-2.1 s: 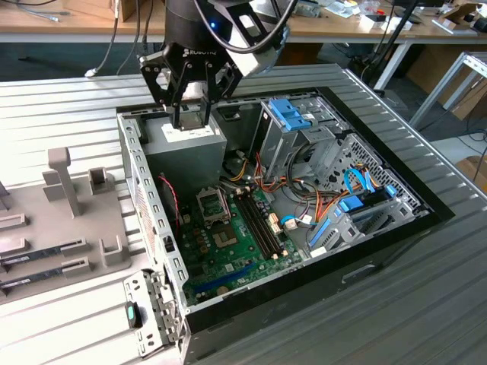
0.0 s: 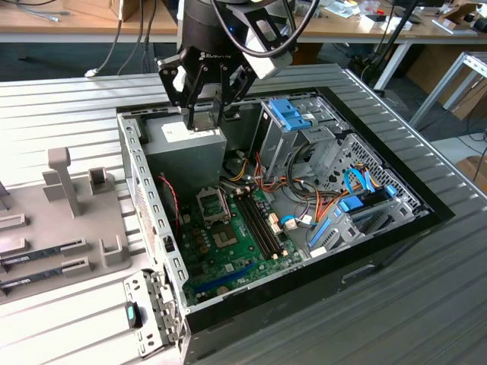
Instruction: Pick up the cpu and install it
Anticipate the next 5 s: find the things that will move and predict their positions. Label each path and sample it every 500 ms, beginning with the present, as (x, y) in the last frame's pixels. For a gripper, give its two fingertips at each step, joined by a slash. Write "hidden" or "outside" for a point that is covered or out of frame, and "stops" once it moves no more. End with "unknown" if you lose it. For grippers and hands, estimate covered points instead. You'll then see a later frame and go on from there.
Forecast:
square CPU chip: (204, 122) (206, 123) (209, 123) (211, 123) (213, 123) (215, 124) (218, 124) (220, 124) (222, 124) (225, 125) (228, 125)
gripper: (215, 122)/(190, 125) (217, 123)/(193, 125) (219, 123)/(195, 125) (221, 123)/(198, 126) (224, 123)/(200, 126) (226, 123)/(202, 126) (228, 124)/(205, 126) (230, 124)/(207, 127) (232, 124)/(210, 127) (235, 124)/(212, 127) (237, 124)/(215, 127)

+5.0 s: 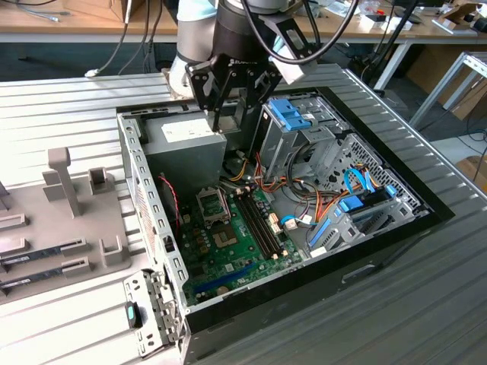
square CPU chip: (228, 125) (229, 125) (234, 125) (241, 125) (243, 126) (246, 127) (247, 128) (249, 129) (250, 130) (252, 132) (253, 134)
gripper: (237, 124)/(215, 127) (239, 125)/(216, 127) (240, 125)/(218, 127) (250, 126)/(229, 128) (252, 126)/(231, 129) (255, 126)/(233, 129) (256, 126)/(235, 129) (258, 127)/(237, 129) (259, 128)/(238, 130) (260, 129)/(239, 131) (262, 132)/(241, 135)

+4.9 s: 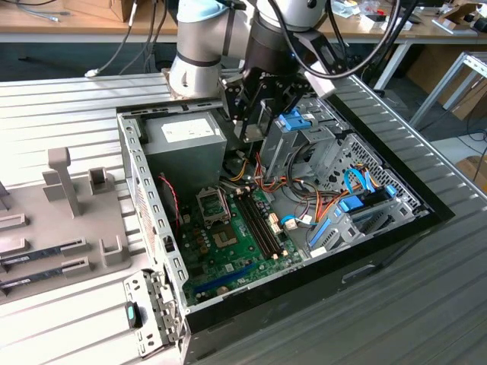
square CPU chip: (253, 133) (254, 135) (255, 137) (257, 139) (258, 141) (259, 144) (260, 146) (260, 148) (262, 150) (263, 153) (264, 155)
gripper: (261, 132)/(241, 134) (263, 134)/(242, 137) (263, 136)/(243, 138) (264, 138)/(243, 141) (266, 140)/(245, 143) (267, 143)/(246, 146) (268, 145)/(247, 148) (269, 147)/(248, 150) (270, 149)/(249, 153) (271, 152)/(250, 155) (272, 154)/(251, 158)

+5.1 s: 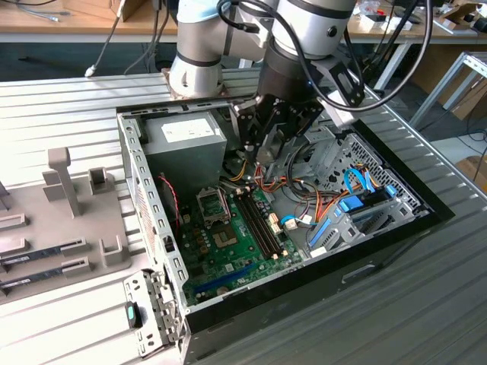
square CPU chip: (265, 156) (266, 159) (268, 162) (269, 165) (271, 168) (272, 171) (274, 176) (275, 180) (274, 181) stops
gripper: (273, 155)/(252, 158) (274, 157)/(253, 161) (276, 161)/(255, 165) (277, 164)/(256, 168) (279, 167)/(258, 171) (280, 170)/(259, 174) (283, 175)/(262, 180) (283, 177)/(262, 182) (282, 179)/(260, 183) stops

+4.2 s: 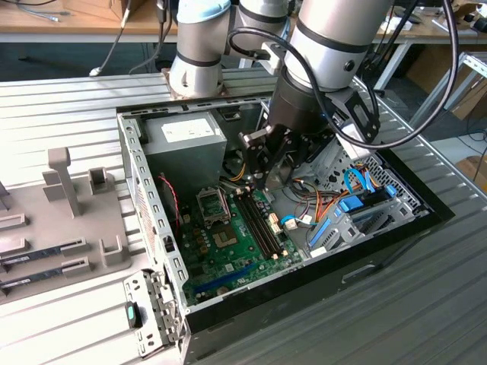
square CPU chip: (273, 182) (273, 183) (272, 185) (272, 186) (272, 188) (271, 191) (271, 193) (271, 194) (271, 195) stops
gripper: (281, 179)/(260, 184) (281, 181)/(260, 185) (281, 183)/(259, 187) (280, 184)/(259, 189) (280, 186)/(259, 190) (280, 187)/(259, 192) (279, 189)/(258, 194) (279, 191)/(258, 196) (279, 192)/(258, 197) stops

